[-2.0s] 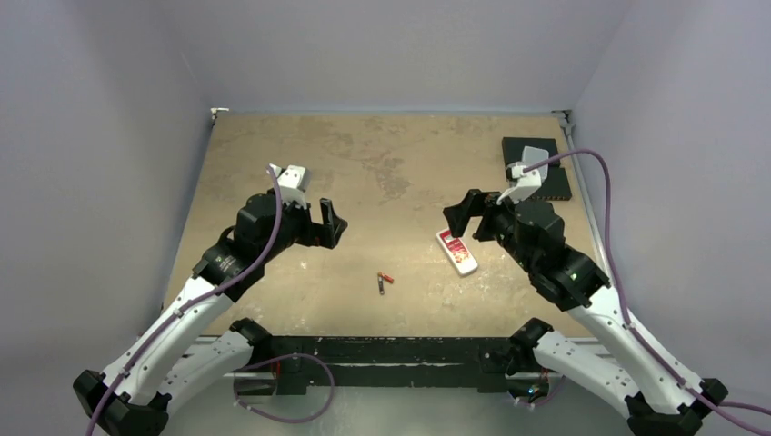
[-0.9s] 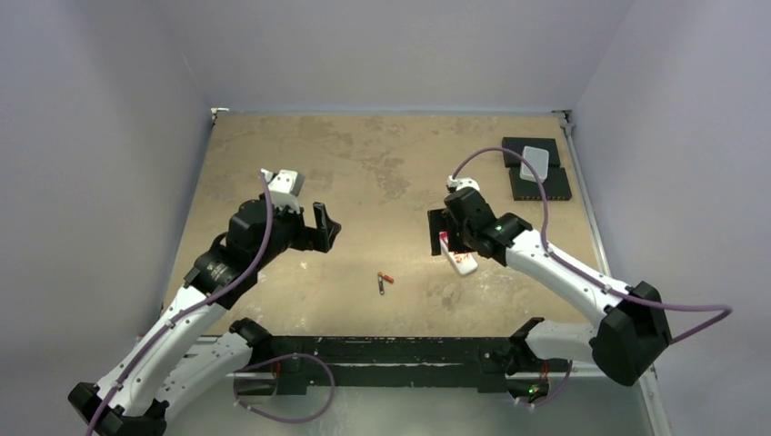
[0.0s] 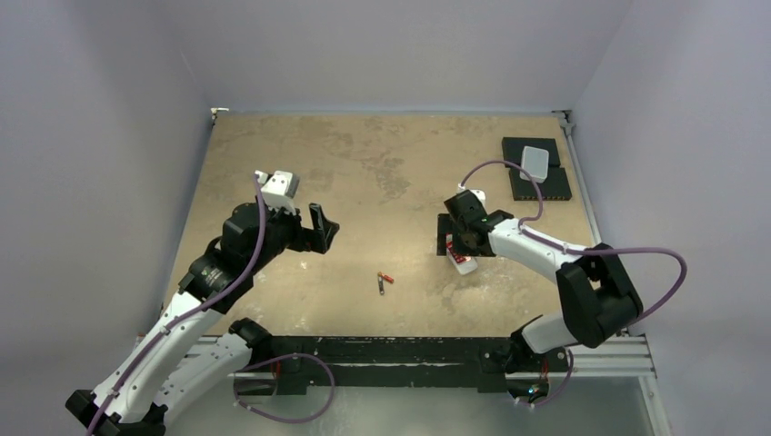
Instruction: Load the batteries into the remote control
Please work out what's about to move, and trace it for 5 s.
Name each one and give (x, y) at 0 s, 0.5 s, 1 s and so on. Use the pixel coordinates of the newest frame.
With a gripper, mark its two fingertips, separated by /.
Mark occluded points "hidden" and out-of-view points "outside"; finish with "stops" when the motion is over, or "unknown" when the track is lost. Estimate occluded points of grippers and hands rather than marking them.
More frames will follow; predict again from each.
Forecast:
white remote control with red keypad: (457, 252) (457, 252) (455, 252) (452, 251) (447, 252) (431, 255) (400, 259) (376, 271) (364, 275) stops
robot's left gripper: (302, 216)/(337, 224) (302, 216)/(337, 224) (302, 217)/(337, 225) (302, 217)/(337, 226) (303, 218)/(338, 227) (320, 227)/(352, 233) (328, 226)/(352, 224) (341, 252)/(356, 247) (343, 264)/(353, 261) stops
robot's right gripper: (444, 251)/(478, 252) (441, 256)/(474, 257) (439, 259)/(469, 258) (441, 259)/(461, 258) (437, 261)/(457, 260) (423, 267)/(444, 262) (401, 278)/(418, 265) (379, 288)/(391, 268) (368, 291)/(379, 269) stops

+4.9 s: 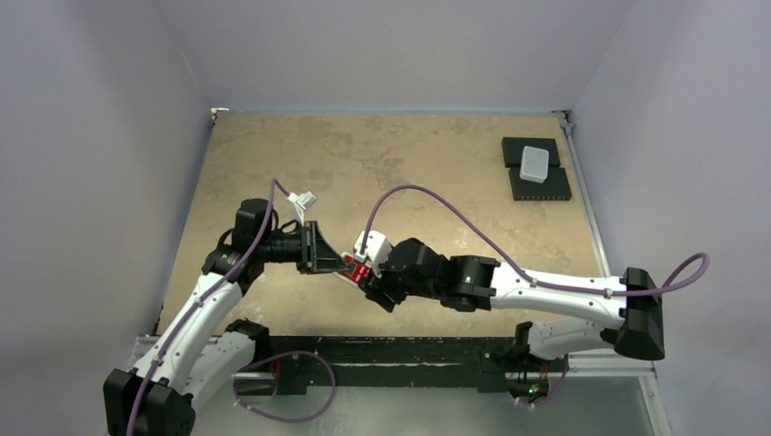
white remote control with red keypad: (364, 275) (364, 271) (366, 264) (365, 261) (365, 260) (366, 262) (366, 263) (374, 263) (385, 261) stops
robot's left gripper: (348, 267)/(350, 266) (349, 266)/(351, 264) (347, 259)/(348, 256) (346, 258)/(347, 255) (346, 258)/(347, 254) (347, 260)/(348, 256) (347, 261)/(348, 257) (347, 262)/(349, 253) (344, 254)/(349, 242) (335, 249)/(348, 247) (337, 245)/(352, 253)
robot's right gripper: (367, 294)/(378, 271) (376, 298)/(390, 266) (378, 302)/(388, 263) (369, 296)/(379, 258) (361, 297)/(370, 262) (365, 285)/(375, 257) (374, 269)/(377, 261) (375, 268)/(378, 261) (389, 267)/(393, 261) (399, 262)/(404, 255) (394, 262)/(398, 255)

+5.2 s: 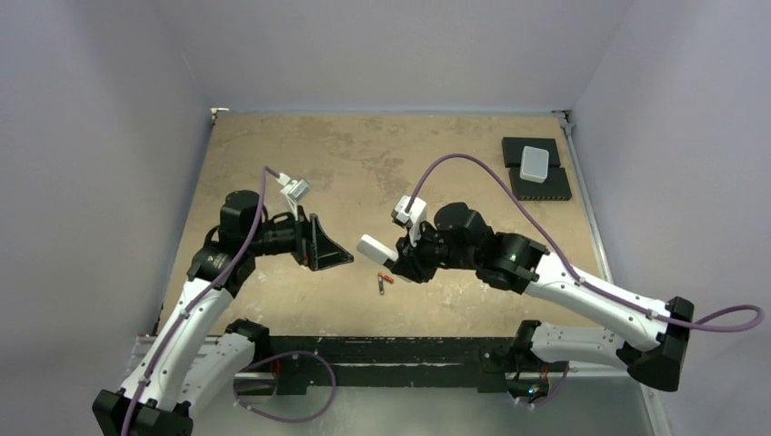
white remote control with red keypad: (388, 258) (377, 275) (371, 279) (368, 275) (368, 273) (367, 270) (368, 262) (368, 254) stops
white battery cover: hidden (398, 287) (392, 290) (390, 286) (390, 282) (390, 276) (392, 265) (393, 255) stops
robot's left gripper: (339, 246)/(353, 256) (352, 258)/(360, 274) (356, 262)/(358, 273) (357, 267)/(357, 273) (358, 269)/(358, 272) (356, 263)/(356, 266) (353, 251)/(354, 253) stops
robot's right gripper: (392, 267)/(396, 261) (383, 287)/(384, 281) (376, 290)/(376, 284) (375, 285)/(375, 280) (377, 285)/(377, 278) (391, 275)/(400, 253) (406, 267)/(419, 250) (401, 256)/(411, 244) (393, 252)/(403, 244) (387, 254)/(397, 247) (387, 253)/(396, 247)

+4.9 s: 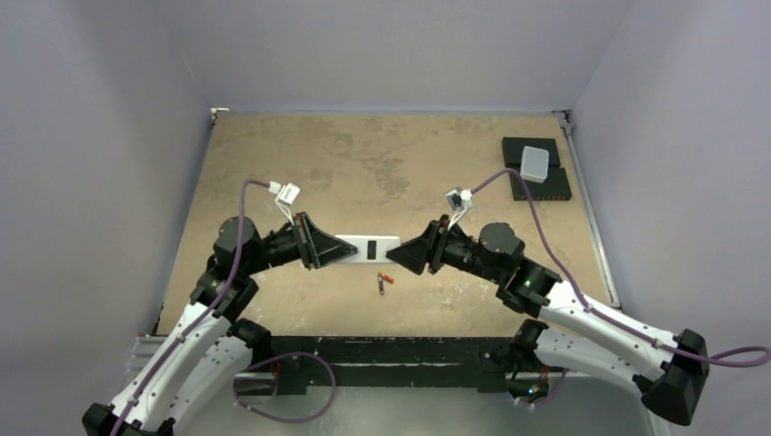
white remote control with red keypad: (366, 249) (365, 252) (366, 252) (370, 255) (372, 254) (368, 249) (355, 249) (348, 254) stops
white battery cover: (392, 249) (390, 252) (392, 253) (403, 257) (412, 259) (417, 258) (412, 253) (411, 240) (412, 234) (414, 239) (416, 243)
robot's left gripper: (354, 246)/(356, 247) (354, 249)/(356, 250) (354, 249)/(355, 251) (358, 250)/(358, 251) (359, 248)/(359, 249) (356, 247)/(358, 247) (345, 247)/(348, 247) (340, 252)/(343, 252) stops
robot's right gripper: (387, 252)/(396, 247) (385, 253)/(392, 250) (386, 254)/(393, 251) (398, 257)/(402, 254) (409, 259)/(410, 258) (413, 258)/(414, 258) (407, 255)/(408, 254) (406, 242)/(407, 242) (407, 234)/(407, 234) (411, 238)/(412, 238) (413, 243)/(414, 244)

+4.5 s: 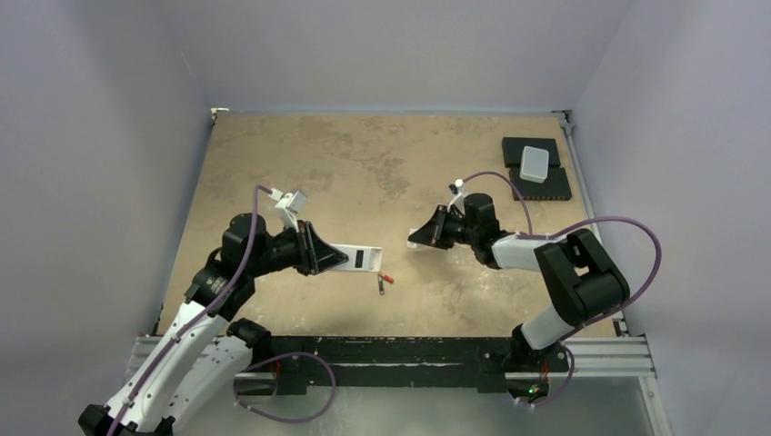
white remote control with red keypad: (353, 258) (353, 258) (353, 258) (354, 263) (353, 273) (351, 277) stops
robot's left gripper: (343, 254)/(347, 255) (343, 255)/(346, 256) (343, 255)/(346, 256) (343, 258)/(346, 259) (345, 270)/(348, 270) (335, 279)/(338, 278) (334, 280)/(337, 277) (338, 278)/(344, 270) (328, 289)/(347, 270) (317, 285)/(340, 271) (322, 257)/(336, 253)
robot's right gripper: (411, 237)/(411, 237) (413, 243)/(414, 244) (411, 241)/(419, 245) (418, 241)/(430, 244) (425, 241)/(437, 241) (408, 267)/(420, 264) stops

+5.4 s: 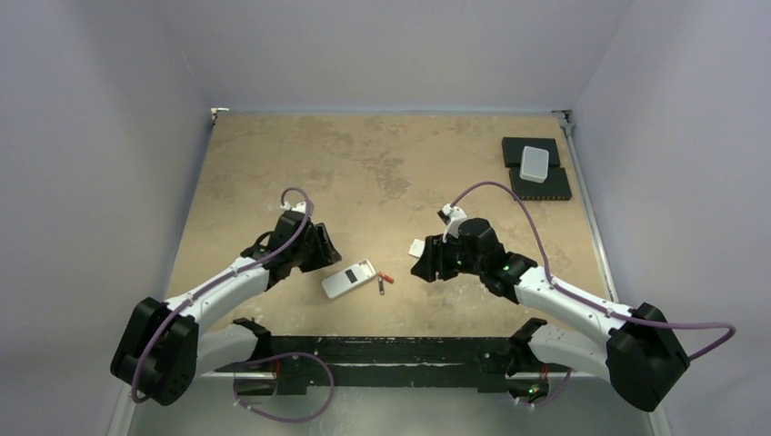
robot's left gripper: (326, 260)/(339, 257) (329, 273)/(341, 270) (333, 281)/(344, 276) (335, 284)/(346, 280) (333, 285)/(346, 281) (329, 284)/(345, 278) (329, 285)/(345, 278) (328, 285)/(345, 278) (327, 283)/(344, 276) (328, 275)/(346, 269) (334, 270)/(351, 265)
robot's right gripper: (412, 270)/(425, 265) (405, 278)/(418, 273) (395, 279)/(408, 274) (386, 276)/(398, 270) (385, 280)/(396, 273) (381, 278)/(391, 272) (384, 278)/(393, 273) (385, 280)/(392, 276) (388, 280)/(391, 278) (386, 275)/(389, 273) (380, 290)/(382, 287)

